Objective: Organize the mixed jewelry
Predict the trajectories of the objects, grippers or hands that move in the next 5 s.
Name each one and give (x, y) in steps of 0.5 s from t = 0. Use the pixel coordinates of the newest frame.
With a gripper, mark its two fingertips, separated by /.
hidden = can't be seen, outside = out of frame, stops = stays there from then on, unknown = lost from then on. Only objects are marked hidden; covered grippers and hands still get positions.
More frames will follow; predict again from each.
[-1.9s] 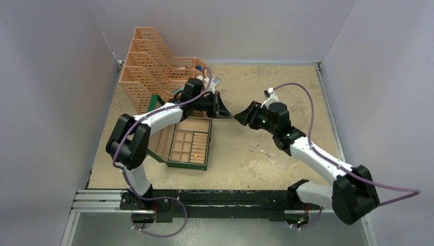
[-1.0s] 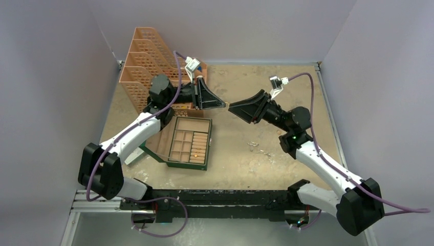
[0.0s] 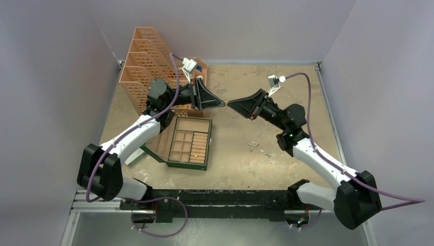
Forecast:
small gold ring: (226, 104) (225, 104) (218, 108) (203, 119) hidden hidden hidden hidden hidden hidden hidden
robot's left gripper: (225, 103)/(225, 103) (225, 103)/(225, 103) (213, 101)/(218, 102) (172, 94)/(186, 93) (145, 99)/(163, 96) stops
robot's right gripper: (228, 103)/(228, 102) (226, 103)/(226, 103) (226, 98)/(226, 98) (202, 118)/(202, 118) (198, 133)/(198, 133) (198, 141)/(198, 141) stops

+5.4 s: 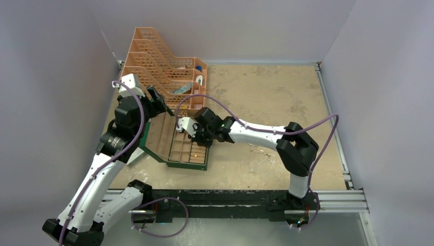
robot's left gripper: (144, 101)/(162, 96) (144, 101)/(162, 96) (144, 101)/(162, 96) (144, 101)/(162, 96) (145, 101)/(162, 96) (146, 101)/(163, 96) (170, 99)/(186, 102) (177, 103)/(191, 107) stops
robot's right gripper: (198, 143)/(198, 143) (199, 143)/(199, 143) (198, 143)/(198, 143) (198, 144)/(198, 144) (199, 144)/(199, 143) (200, 143)/(203, 135) (228, 123)/(237, 121) (200, 141)/(202, 140) (194, 141)/(195, 141) stops

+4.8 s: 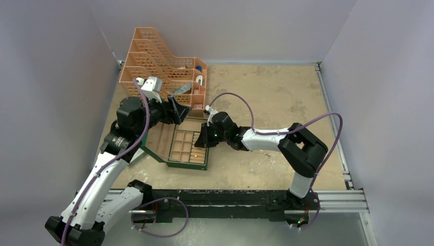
robot's left gripper: (176, 104)/(190, 107) (176, 104)/(190, 107) (176, 104)/(190, 107) (175, 104)/(190, 107) (174, 105)/(189, 107) (175, 105)/(190, 108) (176, 106)/(190, 108) (176, 106)/(190, 108) (177, 107)/(192, 108) (197, 117)/(208, 115) (214, 124)/(219, 122)
robot's right gripper: (195, 145)/(196, 144) (192, 142)/(197, 141) (234, 106)/(244, 110) (283, 128)/(289, 133) (282, 130)/(286, 134) (282, 132)/(284, 134) (282, 131)/(283, 132) (280, 132)/(282, 133) (277, 128)/(277, 128) (240, 116)/(240, 116) (222, 121)/(222, 121)

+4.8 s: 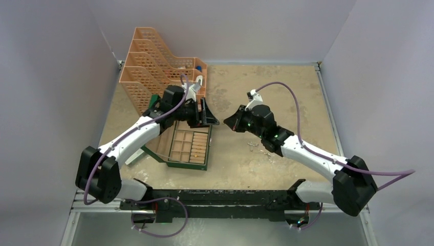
small gold ring: (223, 122) (221, 123) (220, 123) (219, 121) (219, 119) (218, 112) (216, 111) (216, 111) (215, 111) (209, 108) (204, 105)
robot's left gripper: (210, 124)/(218, 122) (216, 125)/(221, 122) (219, 124)/(219, 124) (218, 125)/(218, 125) (219, 117)/(219, 117) (215, 110)/(215, 110) (214, 109)/(215, 109) (213, 109)/(214, 109) (213, 110)/(213, 110) (210, 111)/(212, 110) (165, 102)/(180, 100)
robot's right gripper: (225, 120)/(225, 120) (222, 122)/(222, 122) (221, 124)/(221, 124) (220, 126)/(224, 126) (218, 121)/(223, 123) (222, 107)/(221, 107) (217, 115)/(215, 114) (219, 113)/(217, 112) (217, 110)/(216, 110) (215, 111)/(215, 111) (204, 100)/(204, 100)

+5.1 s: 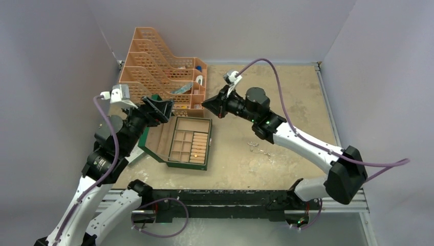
small gold ring: (202, 104) hidden hidden hidden hidden hidden hidden hidden (199, 143) stops
robot's left gripper: (158, 102)/(173, 100) (143, 103)/(161, 100) (138, 104)/(157, 99) (139, 104)/(158, 100) (139, 104)/(158, 100) (139, 104)/(158, 100) (140, 104)/(158, 99) (140, 104)/(158, 99) (144, 107)/(163, 102) (148, 127)/(166, 119) (156, 130)/(172, 122)
robot's right gripper: (203, 102)/(203, 102) (195, 111)/(195, 111) (196, 136)/(196, 136) (197, 137)/(197, 137) (198, 140)/(198, 140) (197, 141)/(197, 141) (197, 142)/(197, 141) (196, 144)/(197, 139) (192, 133)/(197, 124) (202, 117)/(210, 112) (203, 118)/(207, 113)

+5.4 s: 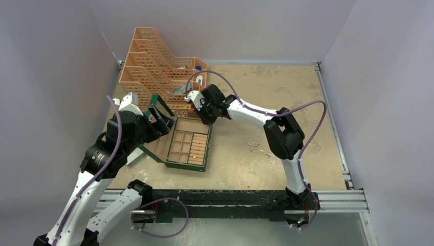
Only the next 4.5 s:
green jewelry box: (176, 137) (184, 141) (199, 125) stops
small gold ring: (198, 144) (199, 157) (201, 147) stops
small gold ring: (198, 143) (200, 156) (201, 146) stops
robot's left gripper: (157, 128)/(174, 121) (169, 122)/(185, 116) (175, 119)/(190, 113) (178, 119)/(193, 113) (186, 120)/(200, 116) (189, 122)/(203, 120) stops
robot's right gripper: (204, 122)/(204, 121) (218, 137)/(218, 137) (228, 142)/(229, 142) (228, 127)/(237, 129) (251, 141)/(261, 148) (258, 147)/(264, 150) (258, 146)/(263, 148) (260, 143)/(265, 145) (260, 140)/(260, 140) (261, 136)/(261, 136)

